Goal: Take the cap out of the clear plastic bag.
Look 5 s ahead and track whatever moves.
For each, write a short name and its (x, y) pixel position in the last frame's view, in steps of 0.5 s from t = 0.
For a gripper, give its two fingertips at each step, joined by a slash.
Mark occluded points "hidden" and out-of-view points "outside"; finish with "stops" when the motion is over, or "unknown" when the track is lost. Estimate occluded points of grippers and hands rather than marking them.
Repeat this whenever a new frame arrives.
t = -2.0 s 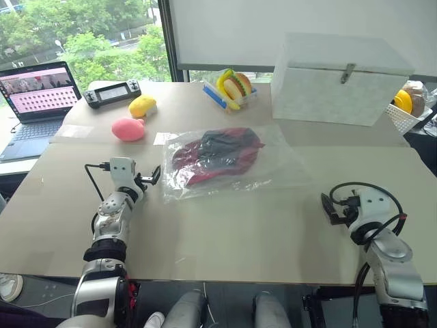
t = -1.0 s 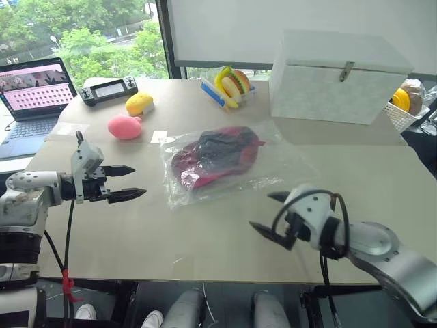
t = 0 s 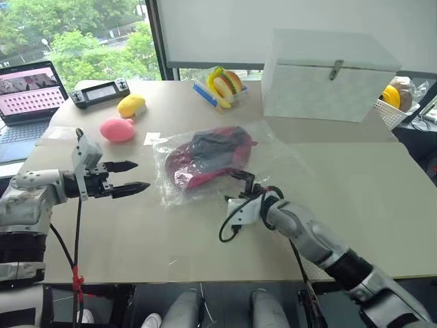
red baseball cap: (210, 156) (199, 157) (198, 150) (206, 162) (212, 174) (229, 168) (204, 189) (180, 202) (182, 193) (199, 183) (198, 182)
clear plastic bag: (225, 161) (214, 159) (212, 156) (223, 163) (235, 167) (258, 160) (230, 172) (204, 186) (206, 177) (218, 166) (216, 167)
left gripper: (139, 165)/(151, 184) (139, 165)/(151, 184) (142, 167)/(154, 186) (145, 166)/(158, 185) (146, 166)/(158, 186) (146, 168)/(157, 187) (149, 151)/(156, 173) (158, 144)/(164, 167) (169, 148)/(175, 170) (173, 152)/(178, 174) (172, 156)/(174, 180)
right gripper: (221, 193)/(229, 174) (202, 171)/(218, 157) (206, 169)/(229, 159) (223, 179)/(228, 174) (234, 186)/(235, 183) (252, 177)/(253, 174) (229, 192)/(229, 189) (205, 202)/(205, 198) (228, 192)/(225, 181) (272, 185)/(275, 161) (251, 195)/(268, 167)

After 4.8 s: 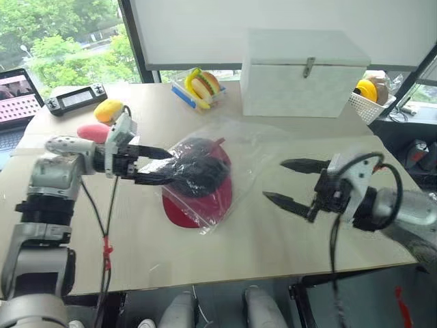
red baseball cap: (197, 182) (198, 182) (198, 181) (199, 180) (210, 178) (223, 174) (229, 166) (229, 165) (231, 163) (233, 161) (234, 158)
clear plastic bag: (216, 167) (217, 166) (219, 166) (219, 166) (223, 162) (228, 158) (232, 159) (234, 161) (234, 159) (235, 157) (238, 153)
left gripper: (173, 156)/(175, 180) (169, 157)/(171, 181) (165, 158)/(167, 182) (164, 158)/(165, 183) (158, 165)/(155, 194) (156, 171)/(150, 203) (168, 170)/(163, 201) (174, 166)/(169, 197) (176, 165)/(171, 195) (178, 164)/(173, 194) (189, 165)/(186, 195)
right gripper: (262, 192)/(280, 163) (235, 200)/(249, 171) (208, 209)/(219, 179) (178, 219)/(187, 189) (203, 205)/(208, 185) (226, 189)/(228, 180) (237, 187)/(248, 173) (220, 200)/(238, 178) (214, 203)/(227, 184) (227, 196)/(231, 184) (233, 184)/(235, 178)

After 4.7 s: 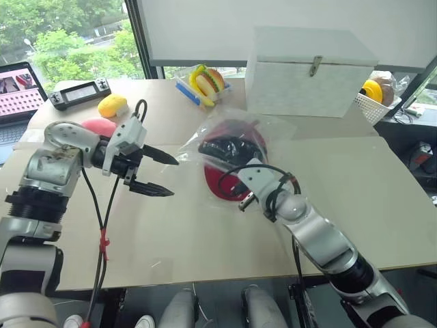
red baseball cap: (234, 160) (235, 157) (236, 154) (238, 152) (242, 150) (240, 151) (239, 150) (238, 150) (241, 150) (251, 147) (255, 145)
clear plastic bag: (236, 156) (239, 152) (243, 148) (247, 145) (242, 146) (244, 147) (245, 148) (245, 149) (247, 149) (253, 146) (257, 147)
left gripper: (180, 164)/(175, 194) (195, 166)/(193, 196) (211, 167)/(211, 197) (227, 167)/(229, 197) (240, 163)/(243, 186) (237, 165)/(239, 183) (225, 173)/(226, 190) (218, 180)/(218, 200) (226, 166)/(228, 193) (240, 158)/(244, 181) (253, 157)/(258, 184)
right gripper: (231, 190)/(233, 184) (234, 179)/(236, 174) (238, 168)/(239, 164) (240, 160)/(242, 156) (237, 164)/(238, 160) (237, 165)/(238, 161) (240, 167)/(241, 162) stops

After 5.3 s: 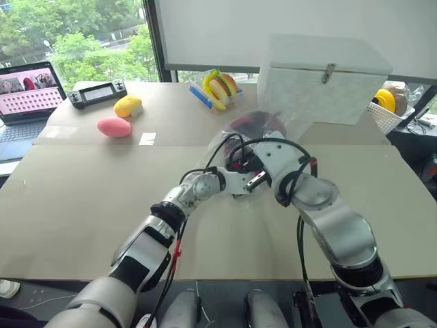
red baseball cap: (255, 143) (255, 143) (254, 143) (254, 141) (250, 143) (243, 150) (235, 152) (223, 138) (207, 112) (192, 87) (174, 61)
clear plastic bag: (257, 147) (259, 147) (255, 147) (253, 146) (249, 146) (248, 146) (246, 144) (242, 143) (241, 145) stops
left gripper: (258, 156)/(263, 184) (259, 157)/(264, 190) (262, 156)/(266, 176) (262, 158)/(265, 167) (252, 163)/(254, 167) (235, 177)/(236, 181) (216, 177)/(216, 179) (192, 146)/(192, 149) (160, 96)/(160, 99) (129, 45)/(129, 49) (114, 15)/(115, 20)
right gripper: (242, 167)/(244, 163) (244, 165)/(245, 161) (248, 164)/(250, 160) (248, 163)/(250, 158) (245, 164)/(246, 160) (243, 167)/(244, 163) (242, 170)/(243, 166) (241, 171)/(242, 167) (239, 172)/(241, 168) (238, 173)/(239, 169) (237, 174)/(238, 170)

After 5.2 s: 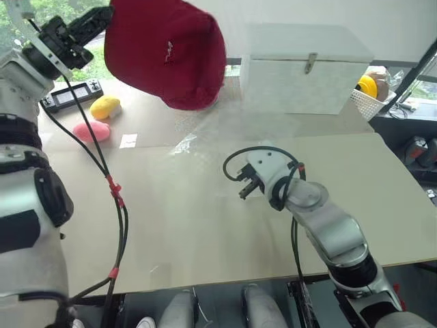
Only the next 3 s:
red baseball cap: (166, 50) (169, 121) (174, 152) (173, 154) (176, 154) stops
clear plastic bag: (238, 146) (234, 147) (251, 156) (252, 158) (257, 161) (261, 162) (262, 162)
left gripper: (113, 9)/(115, 14) (161, 125)/(163, 128) (165, 180)/(169, 189) (160, 176)/(176, 200) (108, 166)/(135, 182) (75, 175)/(110, 175) (79, 176)/(113, 175)
right gripper: (236, 175)/(238, 171) (238, 178)/(240, 174) (259, 215)/(265, 202) (255, 214)/(272, 191) (283, 225)/(303, 204) (335, 191)/(370, 189) (330, 200)/(363, 199)

